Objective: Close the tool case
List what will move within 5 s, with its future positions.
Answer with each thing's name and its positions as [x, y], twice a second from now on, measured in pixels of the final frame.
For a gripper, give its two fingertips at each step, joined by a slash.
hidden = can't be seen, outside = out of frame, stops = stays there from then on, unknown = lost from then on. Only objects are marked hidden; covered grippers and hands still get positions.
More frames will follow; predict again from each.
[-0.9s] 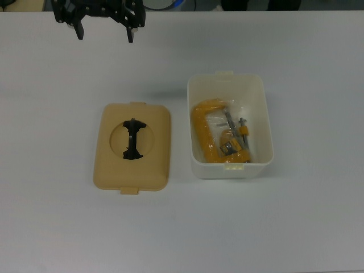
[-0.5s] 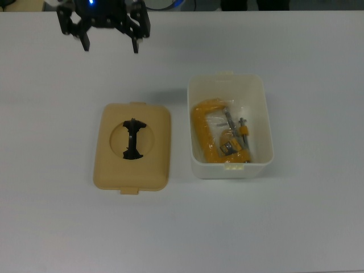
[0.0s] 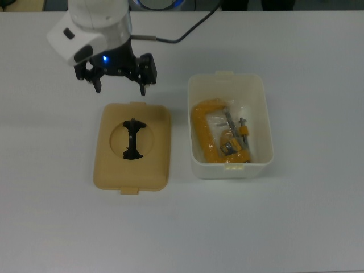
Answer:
tan tool case lid with black handle: [133, 147] [133, 147] [133, 147] [133, 147] [131, 147] [122, 138] [112, 117] [129, 112] [175, 112] [198, 110] [214, 112]
gripper: [102, 89]/[142, 92] [113, 119]/[151, 121] [119, 131]/[155, 133] [124, 137]/[148, 139] [134, 138]/[138, 139] [122, 130]/[126, 131] [104, 102]/[109, 102] [126, 97]/[131, 98] [175, 96]/[180, 96] [199, 94]/[204, 94] [214, 97]/[219, 97]

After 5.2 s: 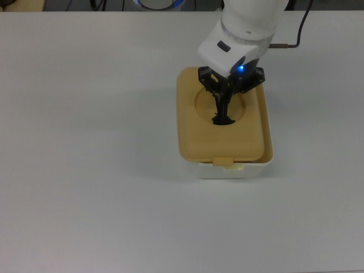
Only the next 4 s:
tan tool case lid with black handle: [220, 113] [224, 115] [229, 115] stops
gripper: [221, 100]/[225, 100] [226, 103]/[230, 103] [226, 104]/[241, 105] [215, 101]/[251, 102] [188, 65]/[229, 69] [127, 20]/[173, 26] [97, 19]/[142, 27] [89, 19]/[134, 28] [83, 21]/[128, 30]

